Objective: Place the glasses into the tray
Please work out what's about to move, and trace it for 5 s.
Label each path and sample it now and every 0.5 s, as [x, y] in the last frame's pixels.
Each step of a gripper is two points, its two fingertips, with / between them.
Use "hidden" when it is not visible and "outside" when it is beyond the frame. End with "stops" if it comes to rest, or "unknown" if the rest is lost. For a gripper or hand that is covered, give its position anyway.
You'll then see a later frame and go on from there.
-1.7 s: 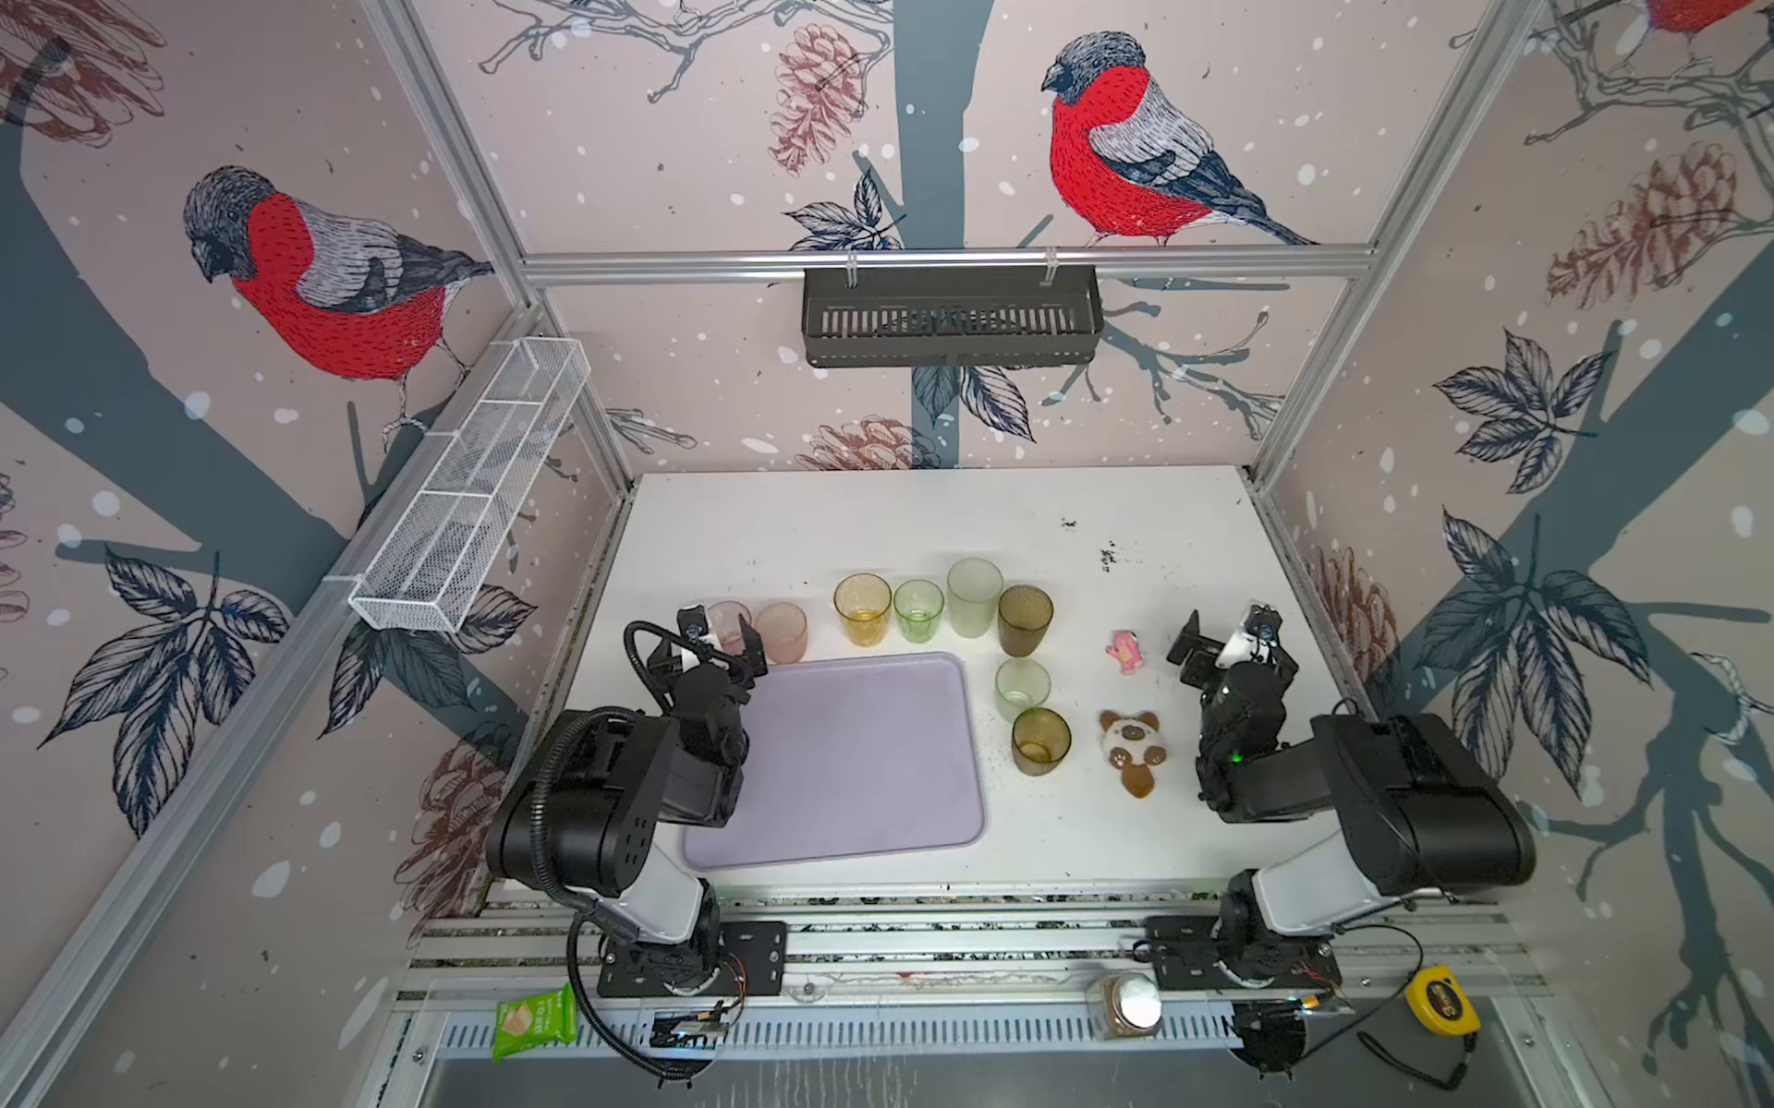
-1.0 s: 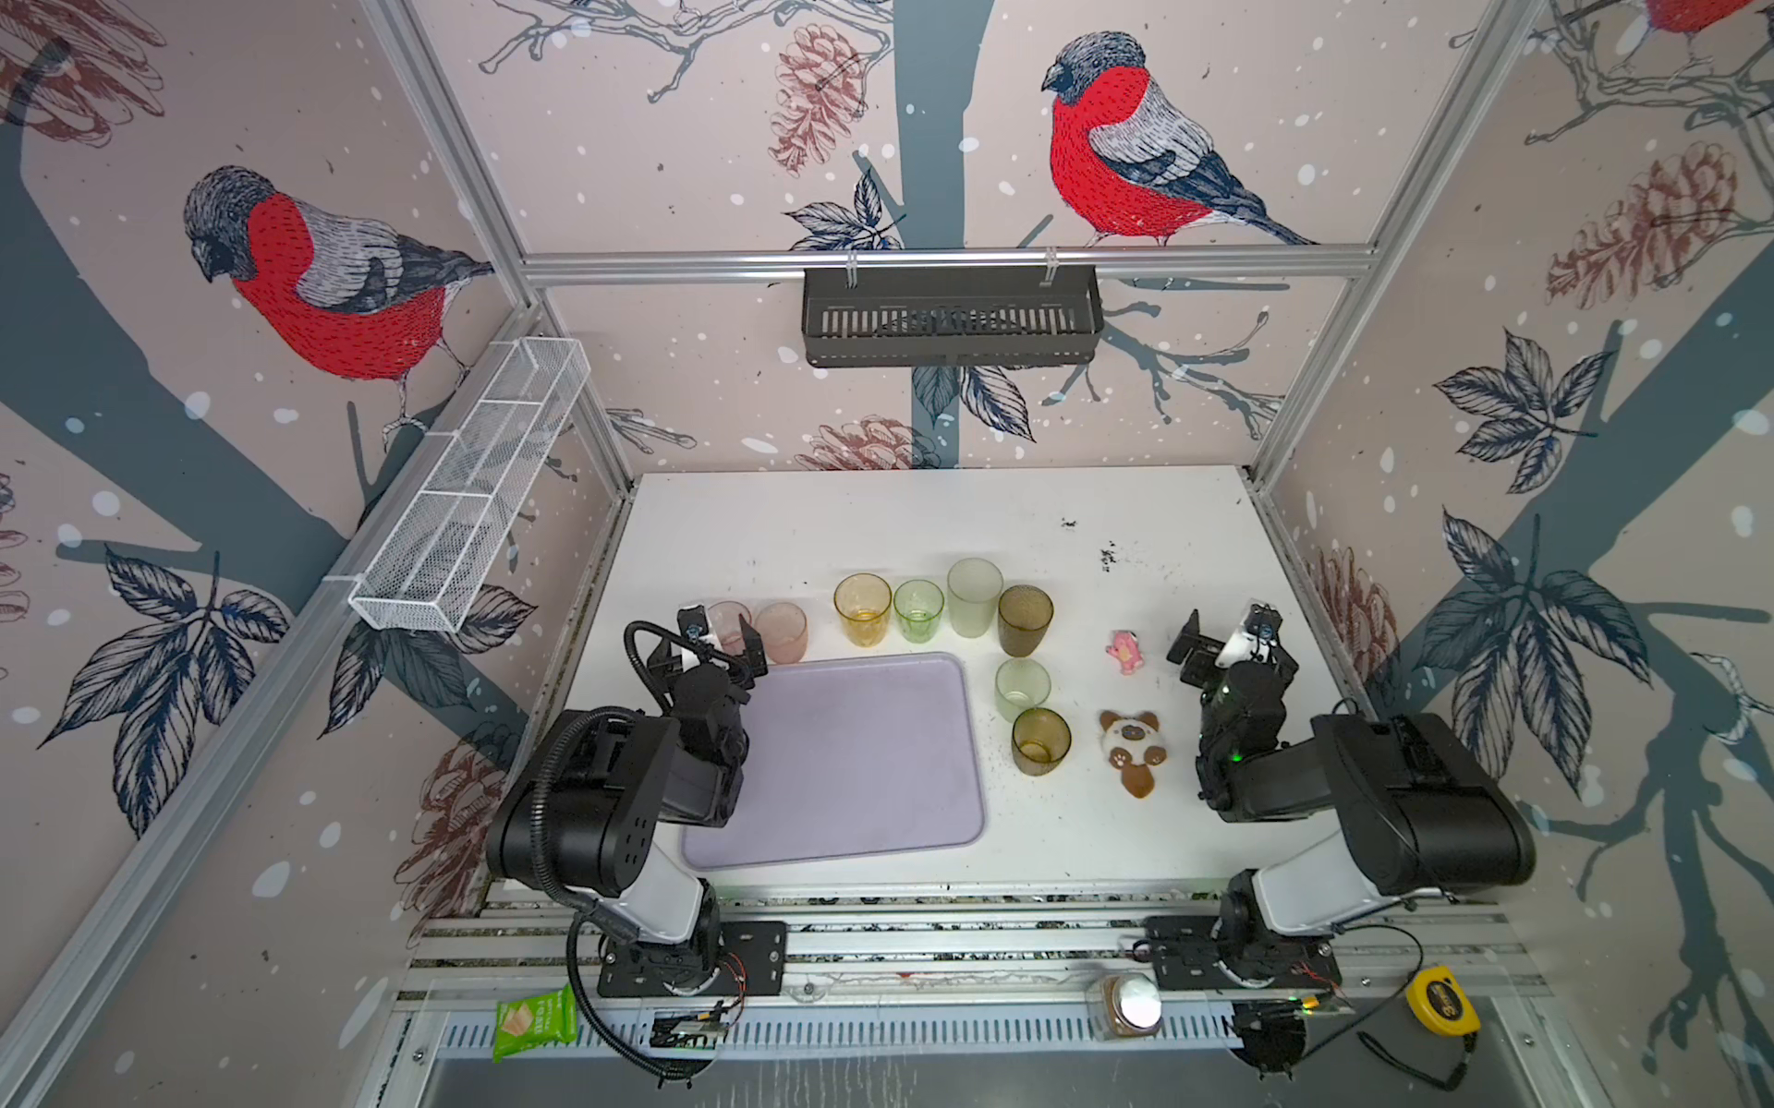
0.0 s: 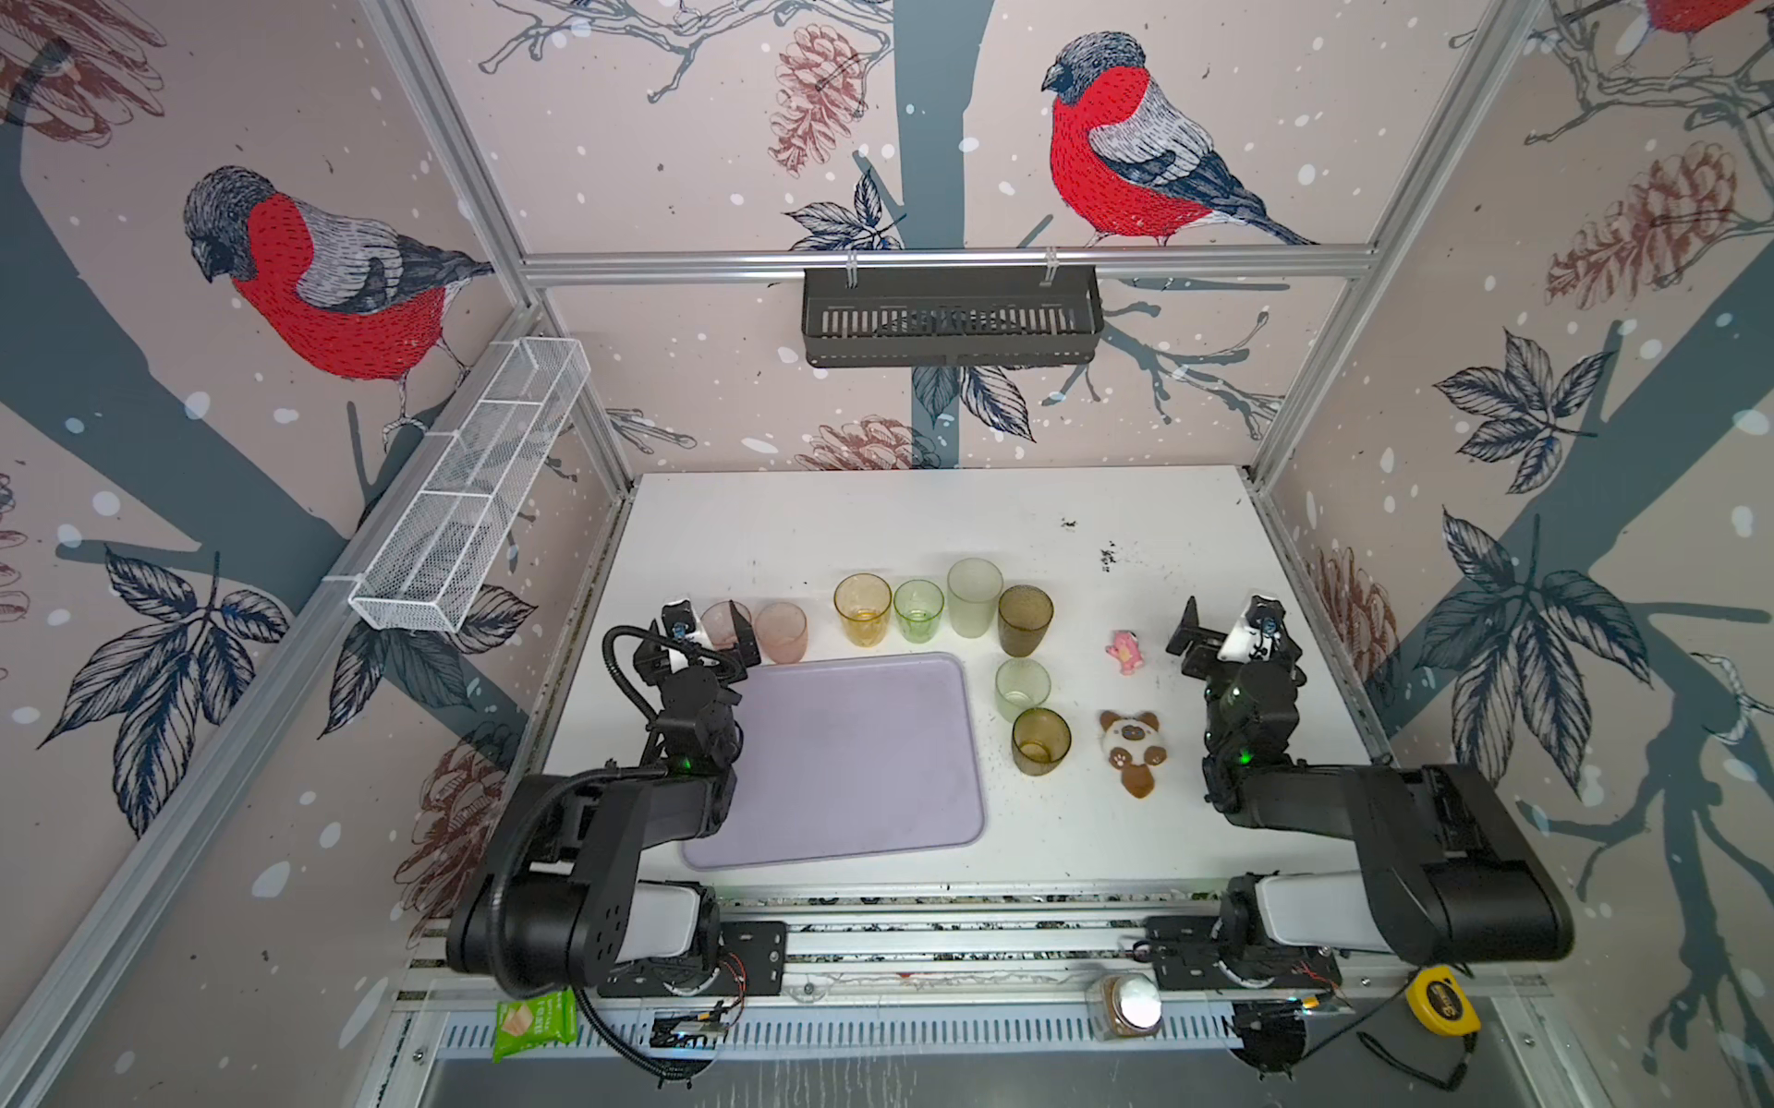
robot's left gripper: [658, 623]/[729, 605] [656, 601]/[727, 577] [670, 612]/[739, 580] [704, 602]/[770, 570] [694, 611]/[757, 579] [663, 624]/[722, 593] [671, 640]/[714, 617] [680, 640]/[713, 623] [688, 641]/[710, 630] stops
robot's right gripper: [1196, 598]/[1268, 615] [1189, 565]/[1266, 580] [1185, 534]/[1267, 546] [1110, 520]/[1188, 514] [988, 570]/[1052, 537] [924, 602]/[979, 560] [895, 610]/[947, 565] stops

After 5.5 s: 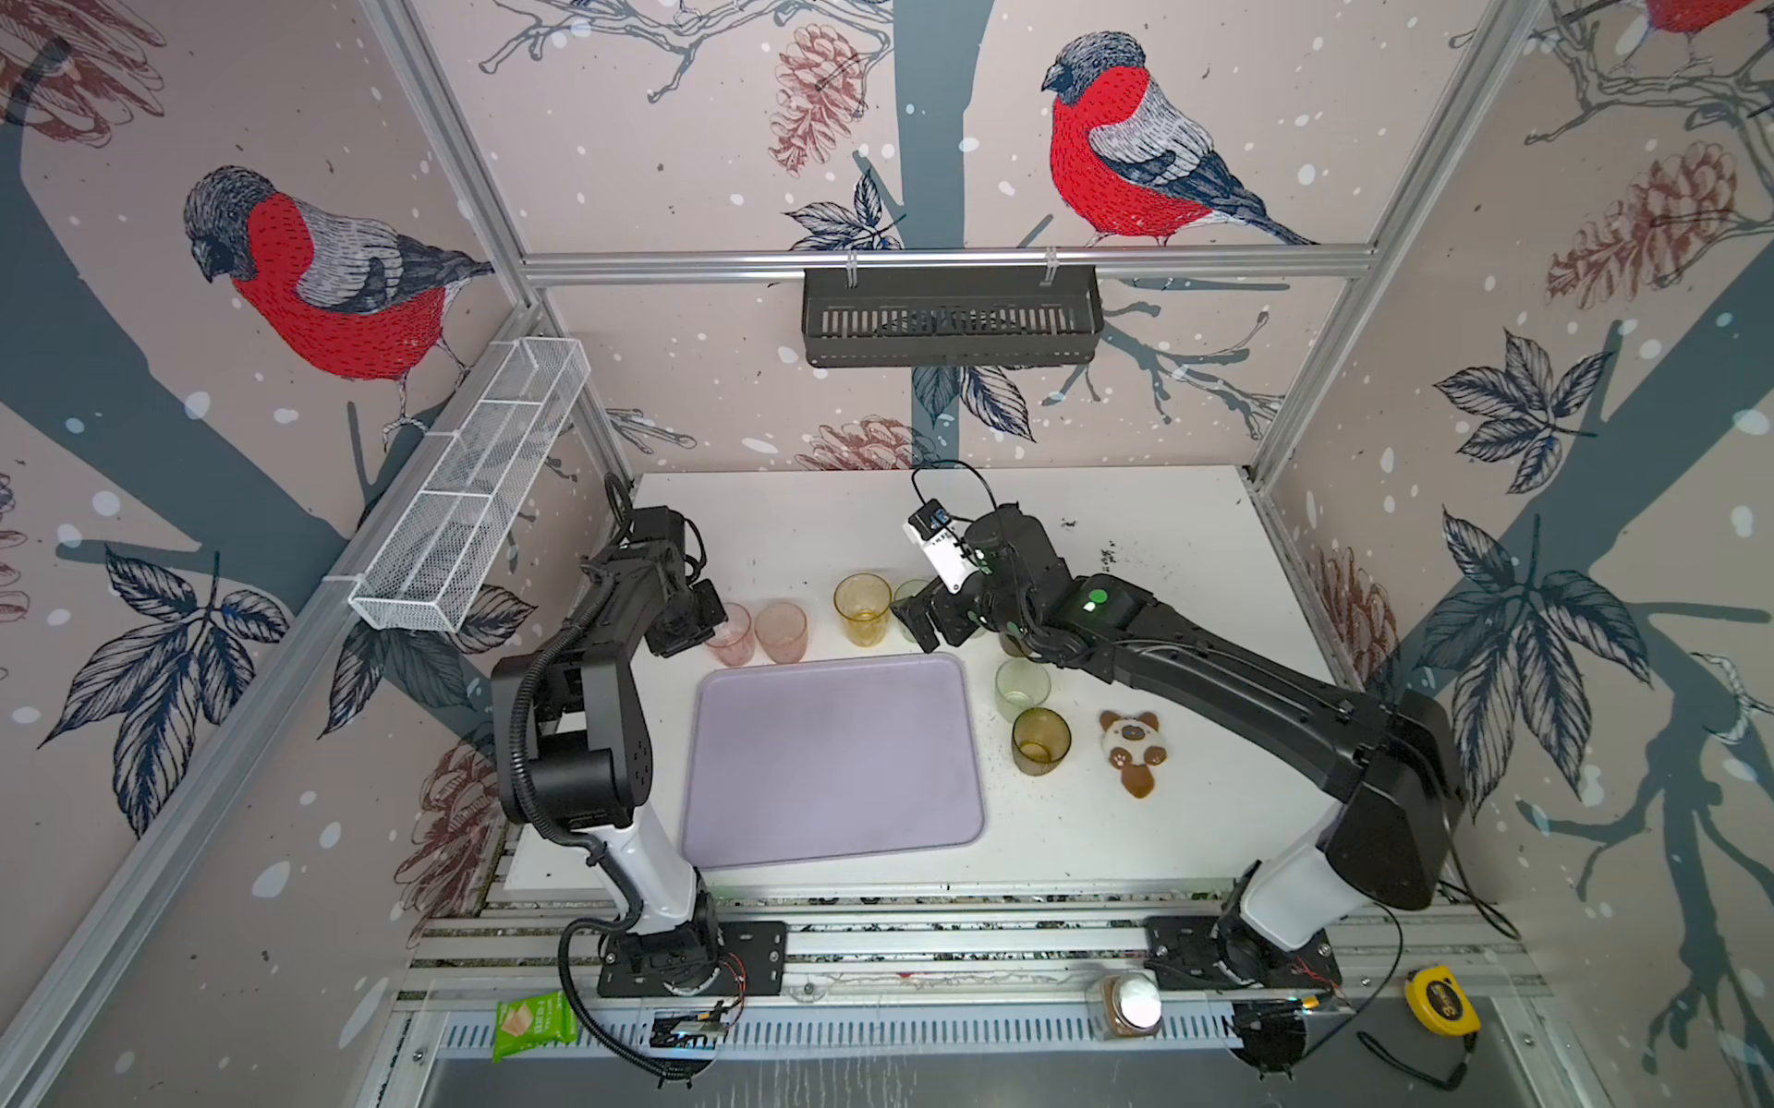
pink glass: [726, 632] [726, 626] [718, 620] [713, 630] [714, 648] [719, 669] [727, 686] stops
robot's left gripper: [701, 638]/[706, 636] [701, 630]/[703, 629] [691, 626]/[693, 625] [684, 629]/[687, 628] [687, 654]/[689, 653] [695, 679]/[698, 678] [702, 695]/[705, 694] [706, 700]/[709, 699] [702, 698]/[705, 697] [701, 696]/[703, 694] [690, 707]/[716, 694]

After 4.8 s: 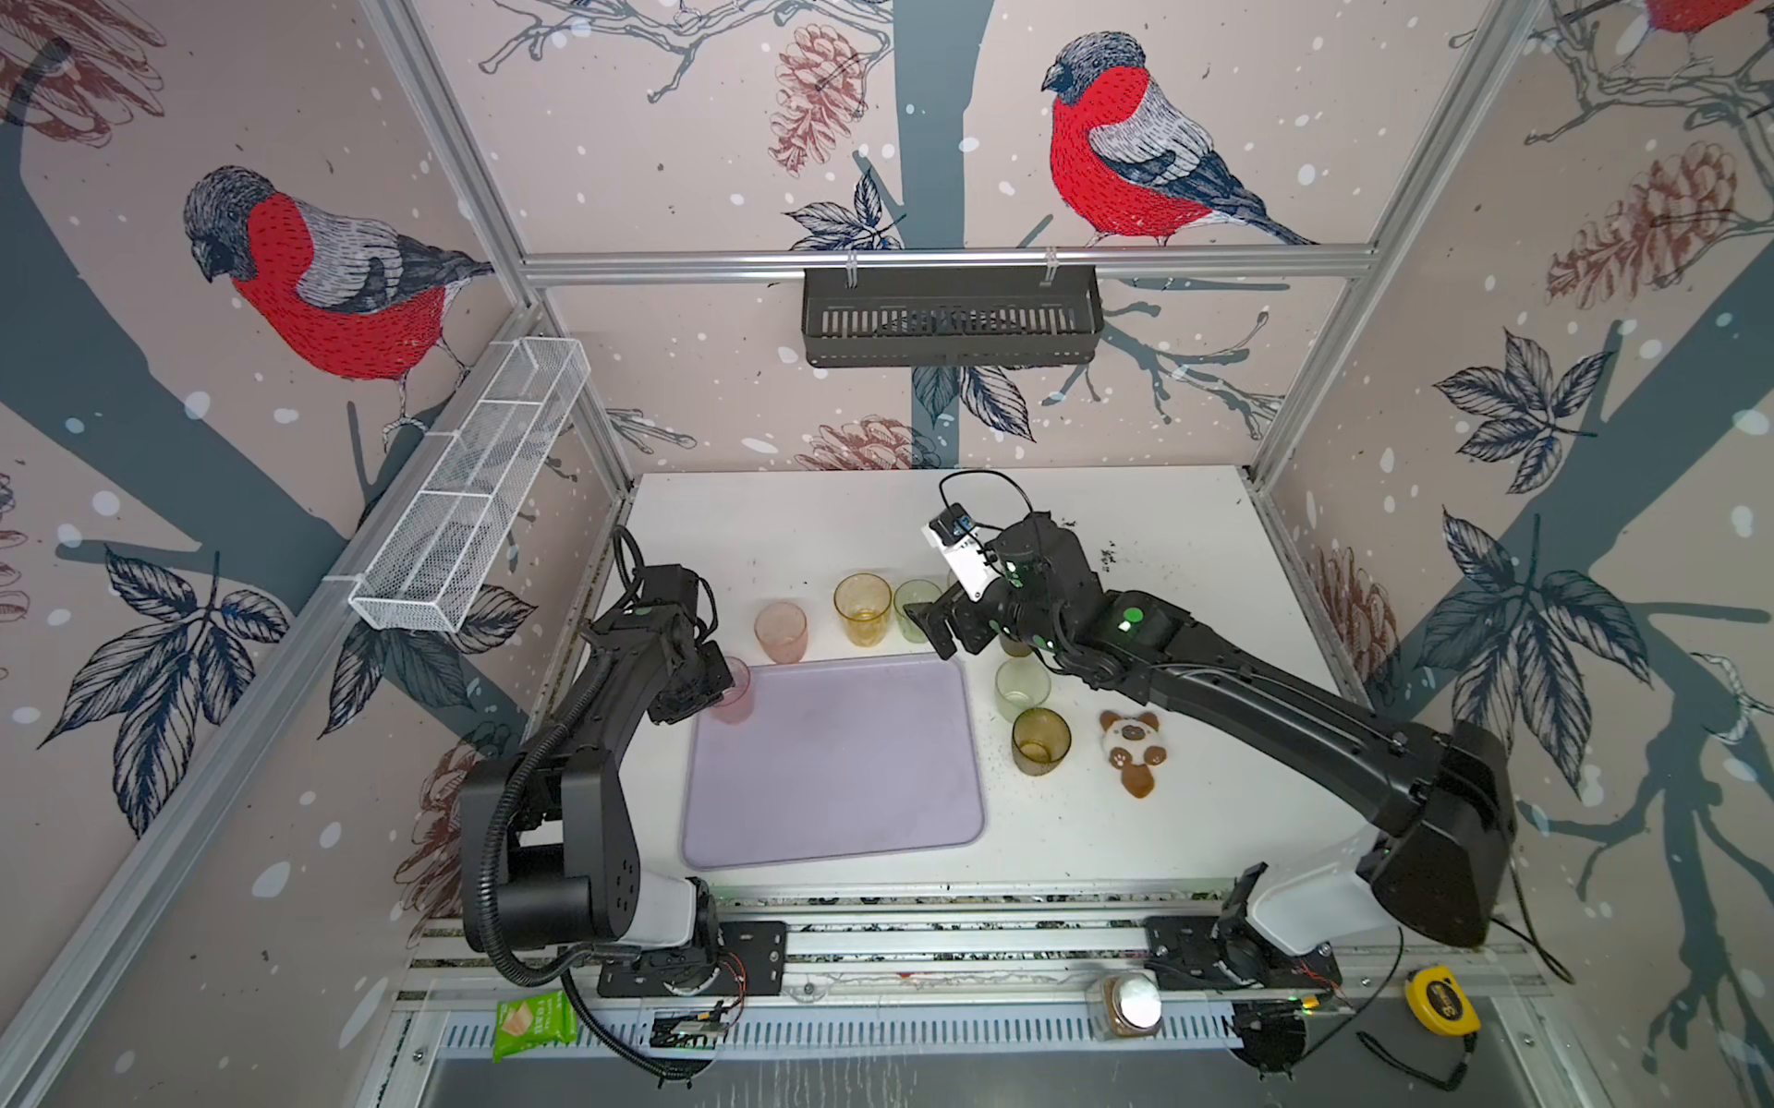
robot's left gripper: [697, 705]/[710, 698] [681, 701]/[723, 679] [670, 673]/[721, 646] [682, 630]/[730, 607] [718, 625]/[759, 609] [736, 629]/[768, 618] [745, 632]/[768, 624] [752, 625]/[767, 620] stops

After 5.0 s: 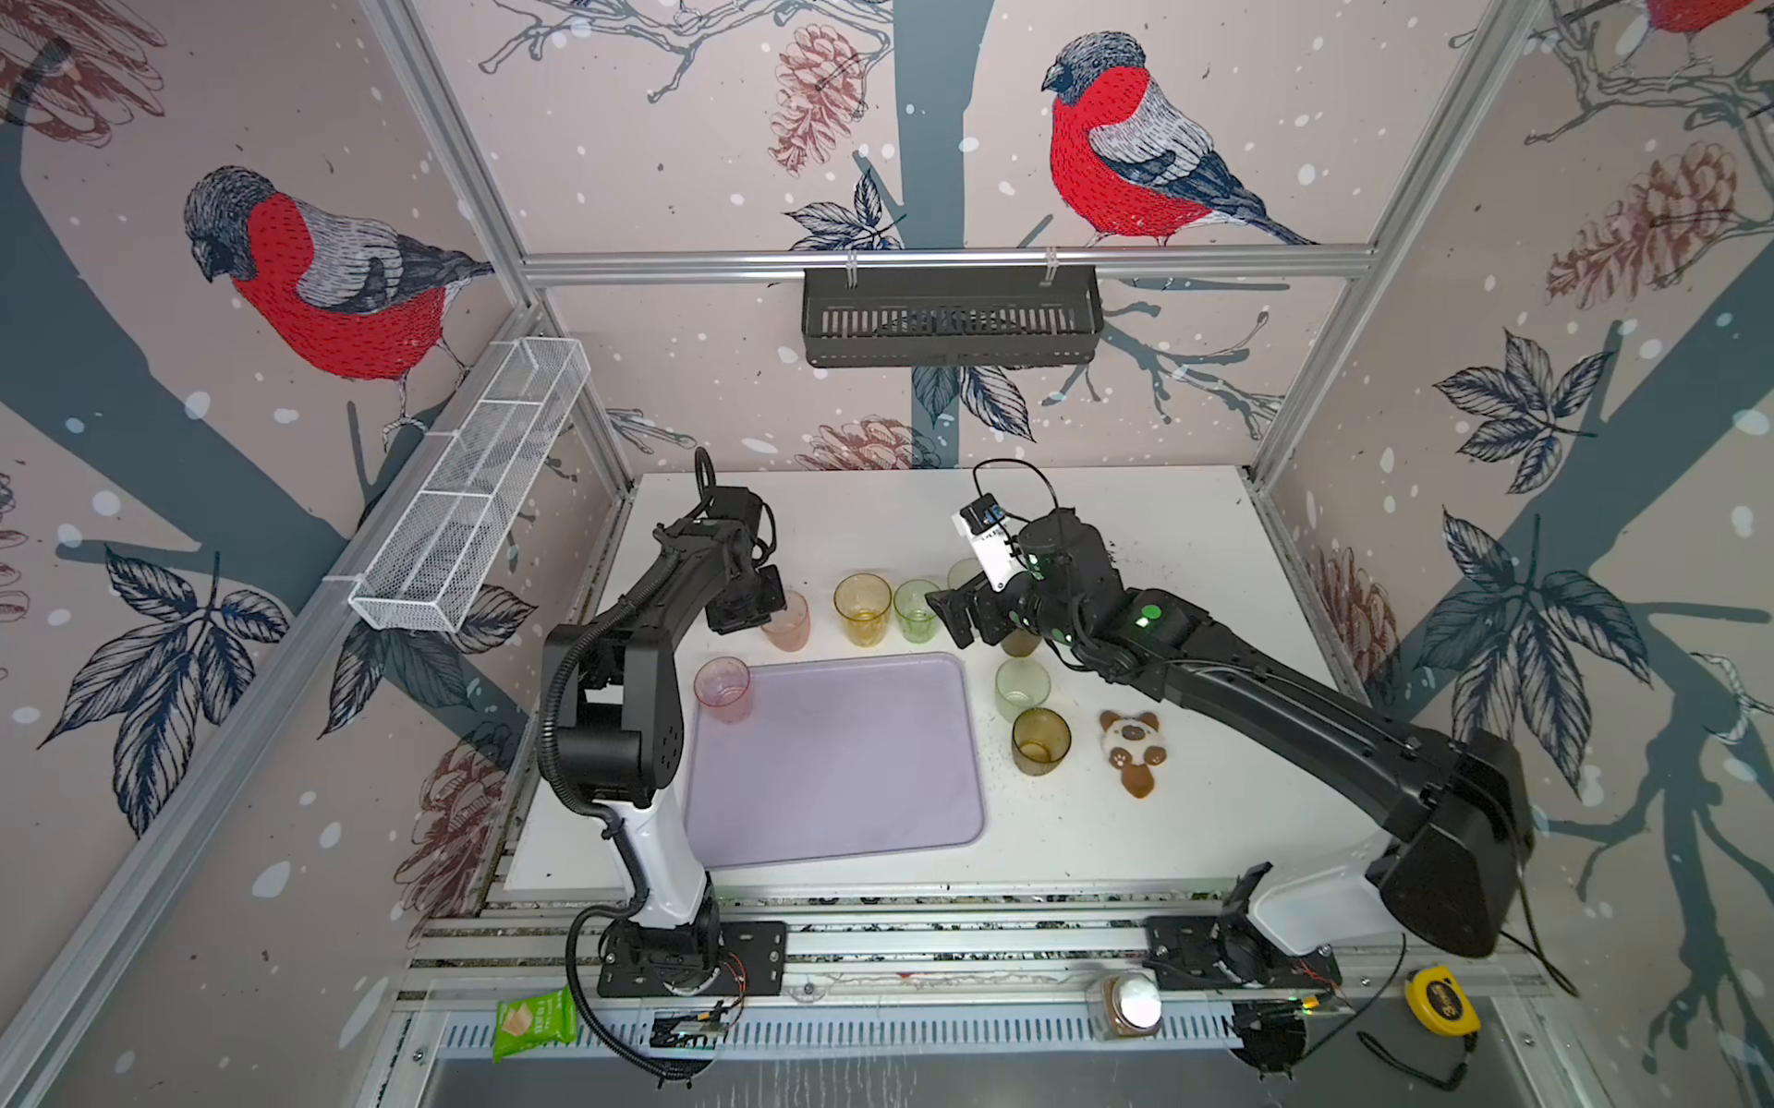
frosted peach glass: [784, 620] [784, 615] [779, 607] [781, 620] [792, 641] [801, 661] [801, 669] stops
robot's left gripper: [760, 621]/[763, 620] [760, 617]/[763, 617] [753, 608]/[756, 607] [750, 616]/[754, 615] [768, 644]/[771, 643] [774, 665]/[778, 665] [775, 668]/[778, 668] stops

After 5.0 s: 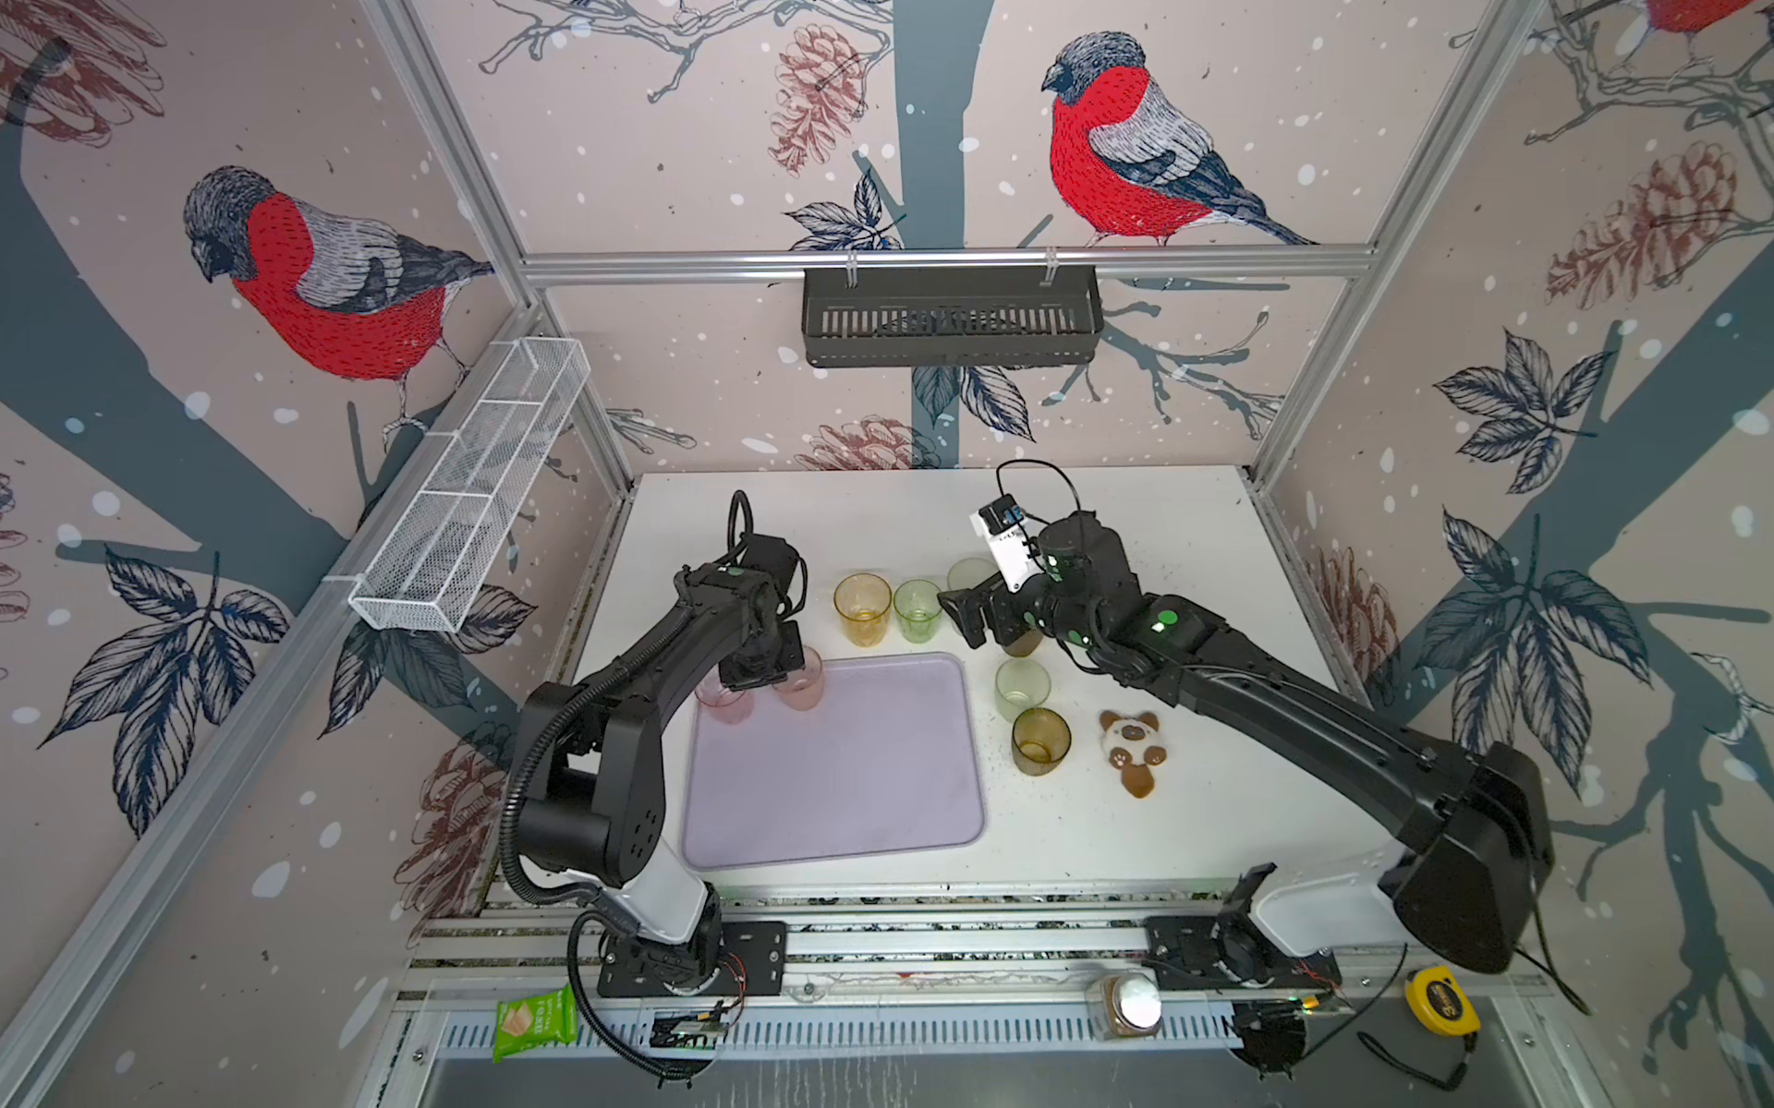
robot's left gripper: [768, 679]/[774, 678] [761, 679]/[779, 675] [760, 662]/[782, 656] [762, 638]/[793, 629] [766, 632]/[805, 622] [775, 627]/[814, 615] [789, 623]/[831, 611] [805, 627]/[848, 615] stops
robot's right gripper: [941, 596]/[997, 559] [941, 595]/[997, 559] [942, 594]/[998, 558] [943, 590]/[1000, 553] [954, 600]/[1011, 566] [981, 604]/[1042, 578] [1027, 611]/[1090, 595] [1036, 623]/[1098, 611] [1042, 621]/[1107, 620] [1046, 640]/[1111, 641] [1040, 682]/[1099, 678]

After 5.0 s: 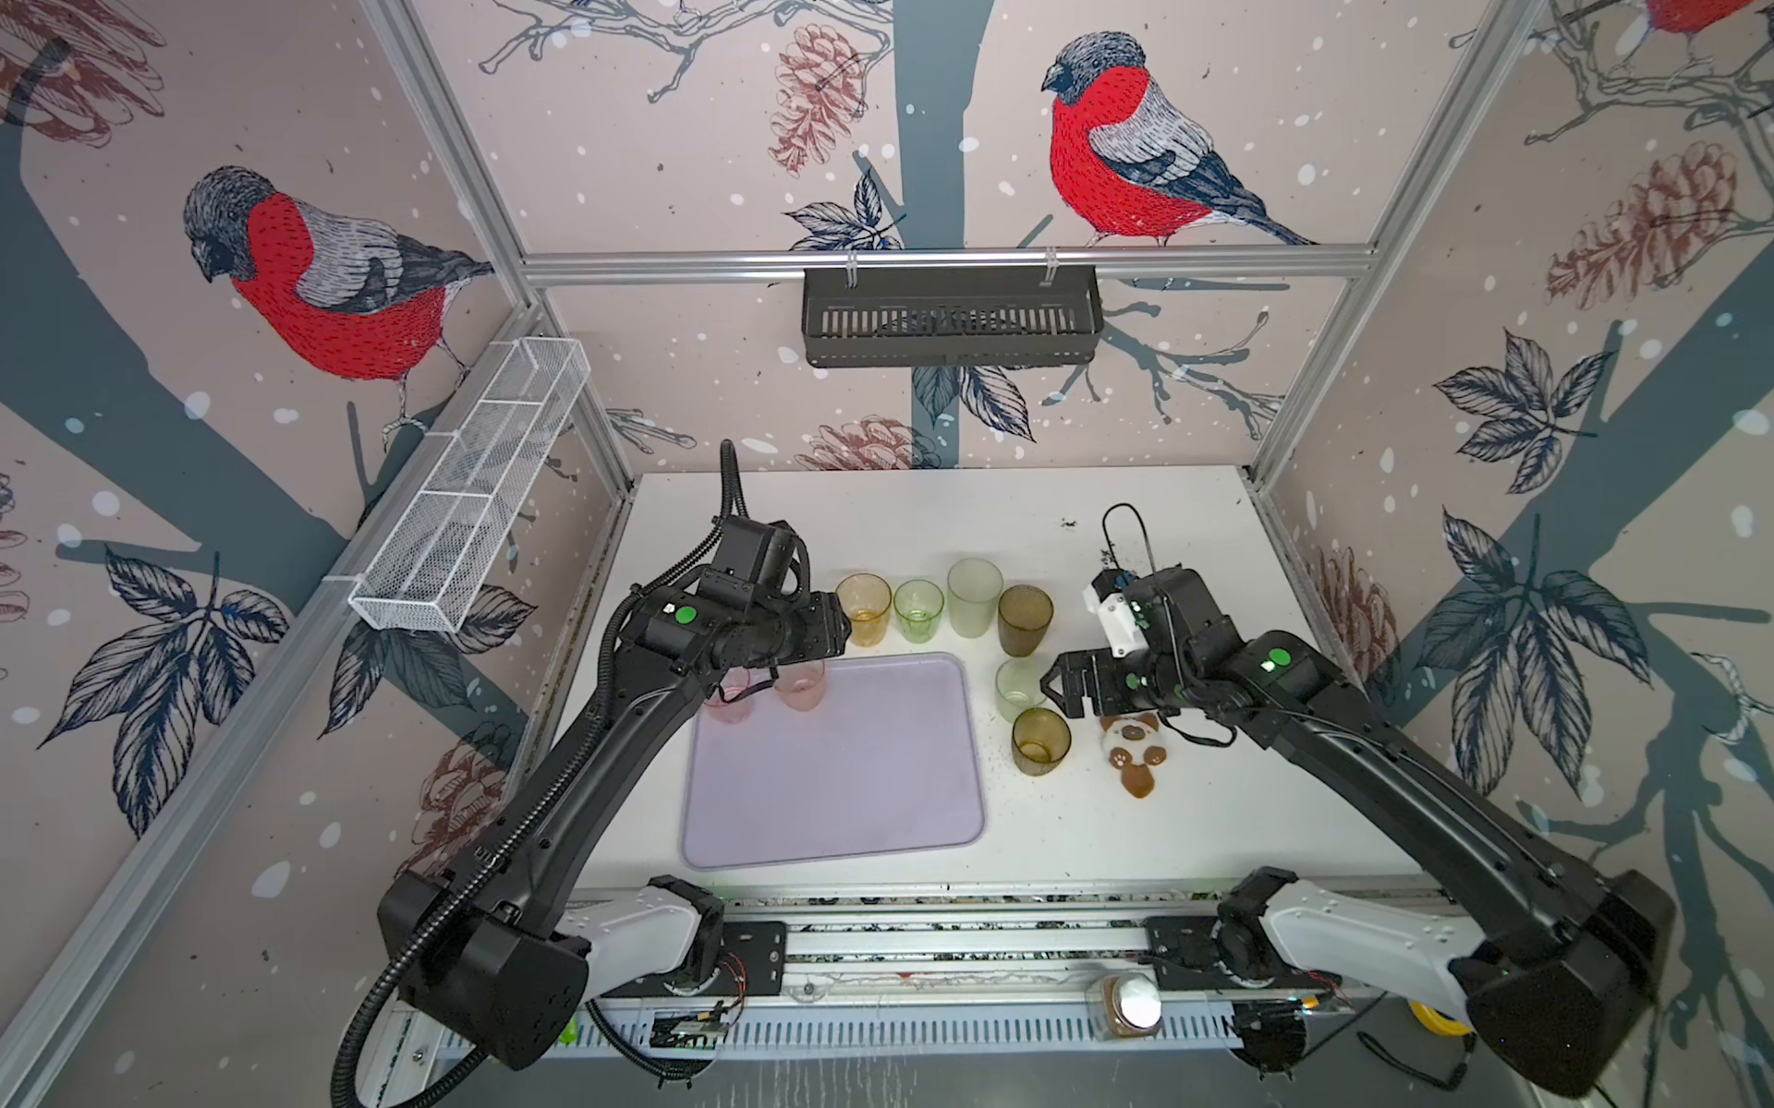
robot's right gripper: [1040, 682]/[1099, 678] [1032, 713]/[1088, 706] [1037, 719]/[1082, 713] [1042, 724]/[1078, 719] [1045, 726]/[1073, 721] stops

